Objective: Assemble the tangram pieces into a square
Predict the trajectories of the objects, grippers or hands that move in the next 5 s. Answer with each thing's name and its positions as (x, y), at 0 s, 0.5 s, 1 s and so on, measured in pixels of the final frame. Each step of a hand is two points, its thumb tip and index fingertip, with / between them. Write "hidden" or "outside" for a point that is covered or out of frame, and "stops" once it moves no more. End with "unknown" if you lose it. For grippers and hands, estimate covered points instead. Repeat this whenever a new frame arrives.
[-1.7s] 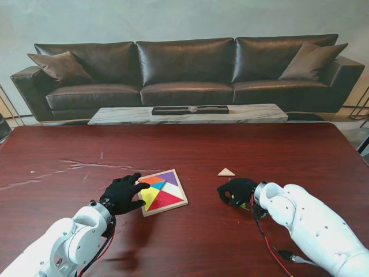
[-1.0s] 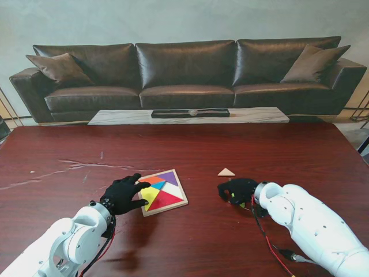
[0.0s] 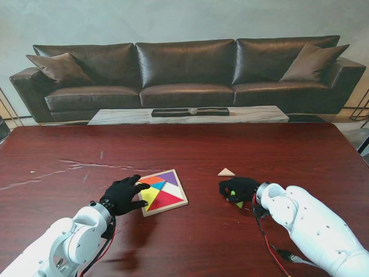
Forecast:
green square piece: (238, 199) (235, 195) (221, 188) (196, 178) (186, 183) (177, 187) (174, 189) (174, 189) stops
left robot hand: (147, 204)/(149, 186) (147, 204)/(149, 186) (147, 203)/(149, 186) (145, 201)/(147, 185) (143, 201)/(145, 185) stops
right robot hand: (229, 200)/(227, 197) (227, 196)/(225, 193) (213, 188)/(211, 186) (189, 180)/(187, 178) (179, 184)/(177, 181) (170, 187)/(167, 185) (168, 189)/(164, 189) (169, 188)/(164, 189) (169, 187)/(163, 189) (172, 187)/(164, 188) (176, 185)/(166, 184)

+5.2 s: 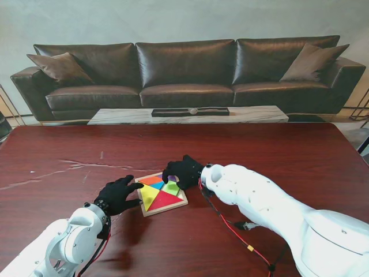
right robot hand: (178, 184)/(166, 182) (181, 186)/(165, 181) (181, 189)/(164, 182) (176, 188)/(159, 180) (174, 187)/(155, 178) (190, 180)/(178, 181) (195, 187)/(184, 190) (189, 188)/(178, 192) (187, 190)/(176, 193) (184, 186)/(172, 189) (186, 183)/(174, 183)

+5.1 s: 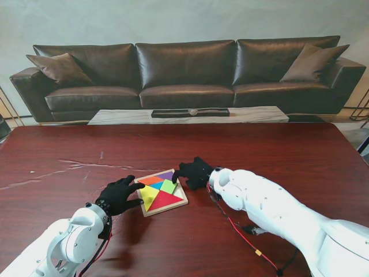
right robot hand: (187, 182)/(174, 182) (185, 182)/(172, 181) (186, 182)/(174, 181) (184, 184)/(173, 183) (184, 184)/(171, 183) (183, 185)/(170, 183) (183, 184)/(170, 184) (183, 185)/(170, 184) (183, 186)/(170, 185) (184, 182)/(171, 180) (197, 173)/(187, 167)

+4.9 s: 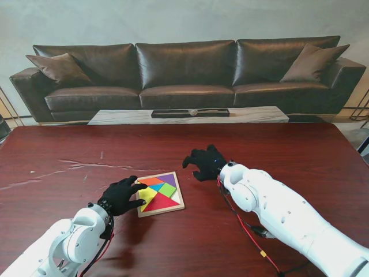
right robot hand: (194, 173)/(184, 167) (213, 174)/(205, 165) (225, 175)/(218, 166) (226, 177)/(219, 168) (225, 178)/(219, 168) (225, 179)/(220, 170) (224, 177)/(222, 168) (223, 175)/(222, 168) (223, 177)/(220, 171) stops

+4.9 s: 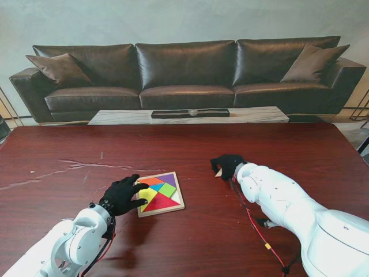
small beige triangle piece: (221, 173) (220, 174) (220, 175) (219, 176) (220, 178) (220, 177) (218, 176) (216, 181) (207, 175) (190, 177) (173, 183)
right robot hand: (223, 178)/(217, 172) (221, 178)/(216, 173) (220, 177)/(216, 173) (218, 177)/(215, 174) (217, 178)/(216, 174) (217, 178)/(216, 174) (216, 177)/(214, 174) (214, 182)/(212, 179) (207, 177)/(203, 174) (190, 178)/(186, 175) (174, 186)/(169, 184)

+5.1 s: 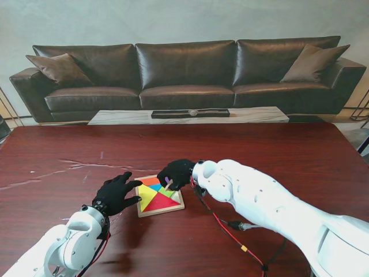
small beige triangle piece: (170, 185) (163, 194) (163, 196) (163, 197) (163, 197) (162, 197) (160, 197) (158, 198) (159, 198) (163, 197) (169, 196)
right robot hand: (171, 187)/(165, 186) (165, 195)/(159, 195) (166, 196)/(159, 198) (166, 197)/(160, 200) (166, 196)/(160, 201) (165, 195)/(159, 201) (163, 193)/(155, 199) (160, 194)/(151, 198) (162, 196)/(154, 201) (166, 197)/(159, 202) (172, 197)/(165, 201)

